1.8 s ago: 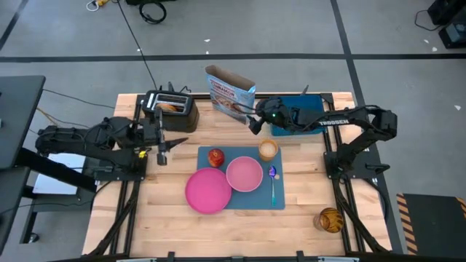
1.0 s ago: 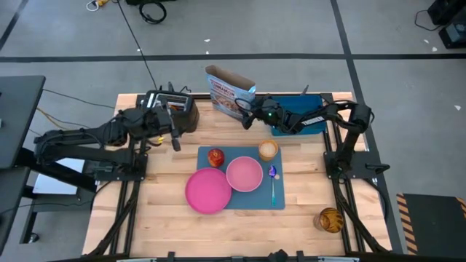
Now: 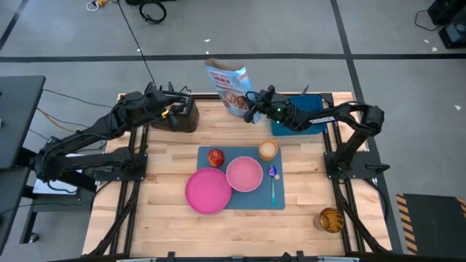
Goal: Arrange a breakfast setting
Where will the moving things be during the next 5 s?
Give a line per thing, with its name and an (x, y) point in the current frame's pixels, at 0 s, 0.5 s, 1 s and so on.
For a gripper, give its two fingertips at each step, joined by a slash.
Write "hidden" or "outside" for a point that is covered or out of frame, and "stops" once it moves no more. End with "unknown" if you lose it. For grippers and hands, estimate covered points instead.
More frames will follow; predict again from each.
blue cereal bag: (232, 90) (232, 90) (233, 91) (233, 107) (231, 109) (229, 111) (226, 110) (212, 89) (207, 85) (212, 89) (216, 91)
robot's left gripper: (183, 98)/(188, 104) (191, 113)/(193, 120) (193, 113)/(195, 120) (198, 107)/(200, 123) (201, 107)/(201, 123) (200, 104)/(200, 110) (198, 106)/(198, 106) (175, 92)/(175, 92) (167, 90)/(167, 90) (177, 94)/(177, 95) (180, 95)/(180, 96)
robot's right gripper: (241, 96)/(245, 92) (243, 94)/(243, 93) (251, 95)/(251, 95) (250, 110)/(250, 110) (249, 111)/(249, 111) (248, 112)/(248, 112) (248, 114)/(249, 109) (260, 118)/(263, 98) (250, 117)/(255, 98) (240, 116)/(244, 96) (238, 110)/(241, 94)

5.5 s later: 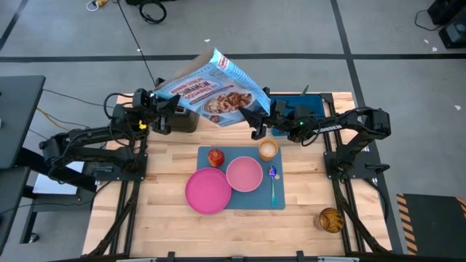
blue cereal bag: (217, 90) (224, 93) (248, 101) (272, 118) (280, 137) (285, 152) (285, 150) (284, 149) (282, 149) (279, 150) (275, 151)
robot's left gripper: (181, 95)/(180, 97) (175, 92)/(174, 102) (179, 99)/(178, 113) (197, 118)/(196, 130) (209, 133)/(209, 145) (218, 141)/(218, 153) (218, 135)/(218, 147) (217, 131)/(218, 143) stops
robot's right gripper: (239, 107)/(241, 97) (241, 108)/(242, 99) (271, 114)/(271, 106) (295, 128)/(293, 121) (311, 144)/(308, 137) (311, 148)/(309, 141) (304, 148)/(302, 141) (305, 144)/(304, 137) (301, 145)/(299, 137) (297, 147)/(294, 140) (296, 145)/(293, 138)

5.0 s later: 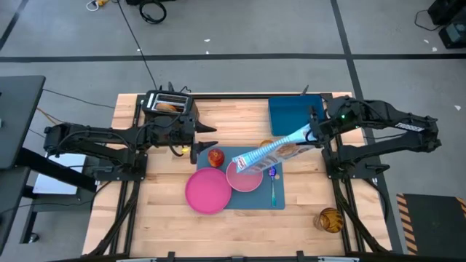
blue cereal bag: (275, 151) (274, 151) (271, 152) (268, 155) (266, 155) (265, 153) (264, 155) (266, 157) (269, 156) (268, 155) (264, 157)
robot's right gripper: (296, 145)/(293, 138) (295, 146)/(293, 138) (294, 146)/(292, 138) (292, 148)/(289, 140) (290, 147)/(288, 140) (288, 147)/(286, 139) (287, 148)/(285, 140) (289, 149)/(287, 142) (295, 150)/(293, 142) (293, 150)/(291, 143) (287, 152)/(284, 144)

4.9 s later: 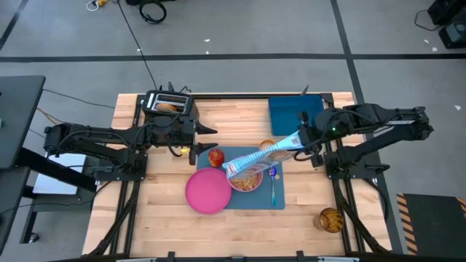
blue cereal bag: (264, 157) (269, 155) (281, 147) (283, 136) (278, 119) (266, 112) (262, 102) (257, 94) (251, 98) (245, 101) (240, 103)
robot's left gripper: (217, 133)/(218, 144) (217, 135)/(217, 148) (210, 132)/(210, 146) (210, 131)/(210, 145) (223, 119)/(224, 135) (244, 109)/(244, 125) (242, 110)/(242, 113) (233, 99)/(233, 101) (228, 99)/(228, 99) (229, 101)/(229, 101) (226, 101)/(228, 105)
robot's right gripper: (288, 152)/(285, 144) (293, 151)/(291, 143) (304, 144)/(303, 136) (306, 138)/(306, 130) (300, 130)/(301, 121) (288, 124)/(289, 116) (285, 124)/(287, 112) (285, 126)/(292, 106) (284, 131)/(291, 112) stops

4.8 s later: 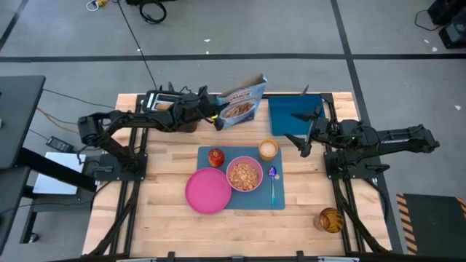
bagel half: (167, 110) hidden hidden hidden (167, 110) (167, 110) (167, 110) (167, 110) (169, 102) (171, 92) (187, 137)
robot's left gripper: (229, 102)/(229, 103) (220, 100)/(225, 108) (212, 95)/(219, 106) (206, 94)/(213, 106) (183, 98)/(190, 110) (161, 98)/(164, 109) (163, 102)/(164, 110) (163, 104)/(164, 108) (161, 102)/(161, 104) (166, 87)/(167, 89) (186, 124)/(186, 125)
robot's right gripper: (284, 133)/(290, 114) (283, 135)/(289, 116) (283, 136)/(288, 116) (283, 136)/(288, 116) (284, 137)/(288, 117) (276, 149)/(276, 127) (267, 155)/(266, 134) (266, 155)/(265, 135) (265, 154)/(265, 134) stops

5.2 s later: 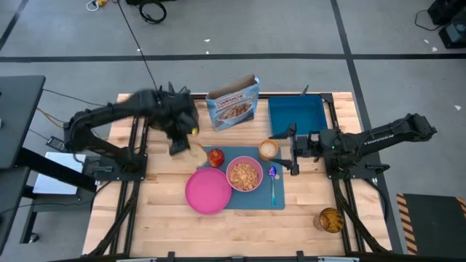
bagel half: (193, 154) (204, 192) (206, 191) stops
robot's left gripper: (189, 146)/(189, 147) (200, 185)/(200, 186) (200, 187)/(201, 188) (199, 184)/(200, 187) (192, 174)/(194, 180) (223, 150)/(223, 156) (200, 133)/(201, 140) (188, 135)/(189, 141) (185, 139)/(185, 145) (186, 144)/(186, 145) (181, 142)/(181, 142)
robot's right gripper: (268, 157)/(268, 137) (269, 172)/(268, 150) (263, 181)/(260, 160) (262, 182)/(259, 160) (262, 176)/(260, 155) (266, 156)/(265, 144) (278, 145)/(277, 144) (288, 146)/(288, 146) (291, 153)/(291, 153) stops

